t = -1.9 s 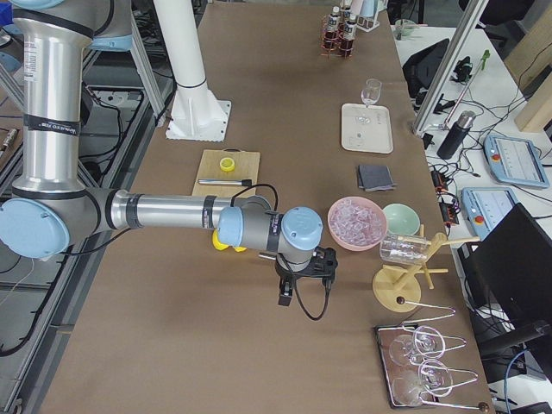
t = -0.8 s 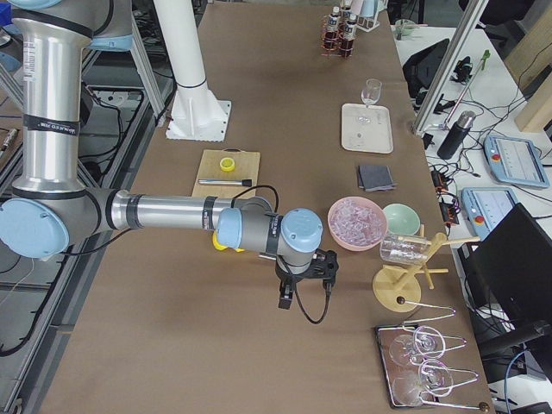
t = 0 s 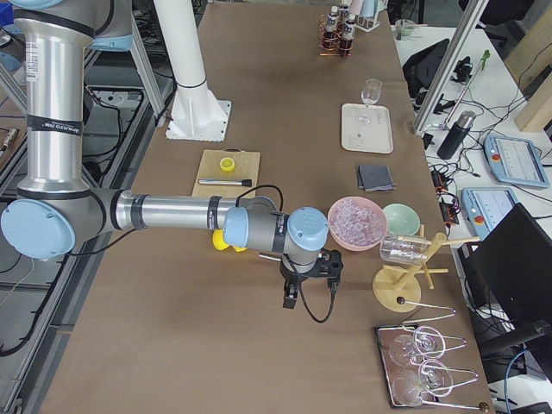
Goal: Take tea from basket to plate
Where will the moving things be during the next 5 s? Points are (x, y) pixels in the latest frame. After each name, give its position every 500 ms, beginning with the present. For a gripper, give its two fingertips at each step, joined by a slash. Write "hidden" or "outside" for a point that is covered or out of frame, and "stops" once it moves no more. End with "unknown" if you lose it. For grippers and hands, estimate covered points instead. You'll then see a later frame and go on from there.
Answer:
tea bottle with white cap: (347, 36) (346, 31) (344, 36) (341, 53) (327, 78) (317, 96) (312, 104) (308, 112) stops
copper wire bottle basket: (336, 35) (335, 30) (333, 35) (329, 52) (316, 75) (306, 92) (302, 100) (297, 107) stops
robot's left gripper: outside outside outside (341, 2)/(336, 3) (326, 28)/(321, 29) (313, 46)/(308, 47) (306, 57)/(300, 57) (303, 62)/(298, 62) stops
robot's right gripper: (291, 270)/(287, 301) (299, 258)/(297, 288) (311, 220)/(316, 248) (324, 160)/(333, 183) (325, 127)/(340, 148) (325, 104)/(341, 122) (318, 92)/(332, 107) (312, 91)/(326, 105) (310, 85)/(323, 98) (305, 85)/(317, 98) (304, 87)/(316, 98)

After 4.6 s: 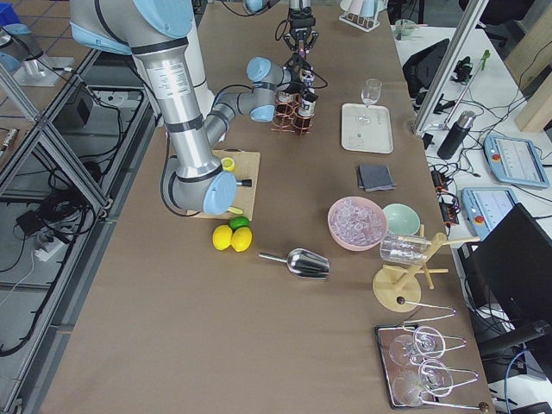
tea bottle with white cap: (304, 113) (304, 113) (304, 112) (310, 105) (317, 96) (323, 87) (336, 80) (354, 105) (368, 117) (379, 116) (374, 120)
copper wire bottle basket: (293, 109) (293, 109) (293, 109) (295, 109) (296, 109) (298, 109) (298, 109) (298, 109) (304, 99) (316, 81) (328, 63)
robot's left gripper: (304, 63)/(298, 63) (304, 62)/(298, 63) (304, 62)/(298, 63) (303, 62)/(298, 63) (303, 62)/(298, 63) (303, 62)/(298, 62) (303, 62)/(298, 62) (304, 61)/(298, 61) (308, 55)/(302, 55) (324, 37)/(319, 38) (340, 14)/(335, 15)
robot's right gripper: (304, 86)/(317, 98) (305, 87)/(316, 98) (307, 91)/(313, 96) (309, 90)/(314, 94) (312, 81)/(317, 85) (327, 64)/(332, 69) (340, 55)/(346, 59) (361, 75)/(366, 80) (376, 99)/(382, 104) (385, 94)/(390, 99) (376, 98)/(381, 103)

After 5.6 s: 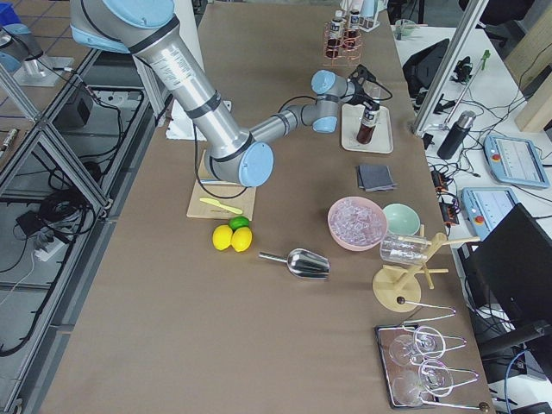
robot's right gripper: (372, 101)/(377, 106) (370, 100)/(377, 108) (368, 95)/(380, 108) (358, 86)/(369, 100) (337, 131)/(344, 144) (311, 184)/(321, 199) (301, 240)/(307, 267) (299, 253)/(300, 283) (297, 252)/(299, 282) (294, 258)/(294, 288) (291, 260)/(291, 290)

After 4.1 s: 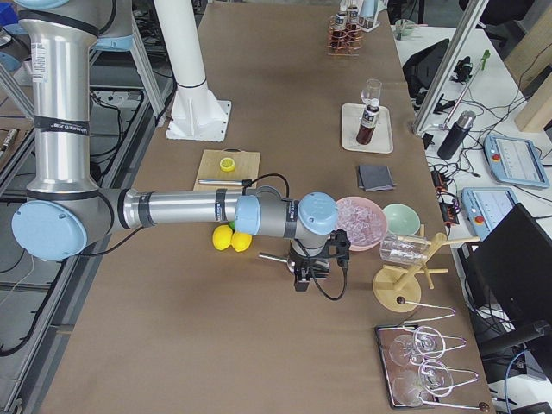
robot's left gripper: outside outside outside outside outside/(311, 0) outside/(301, 4) outside/(294, 3) stops
robot's right gripper: (296, 254)/(298, 284) (293, 259)/(293, 289) (291, 260)/(291, 290) stops

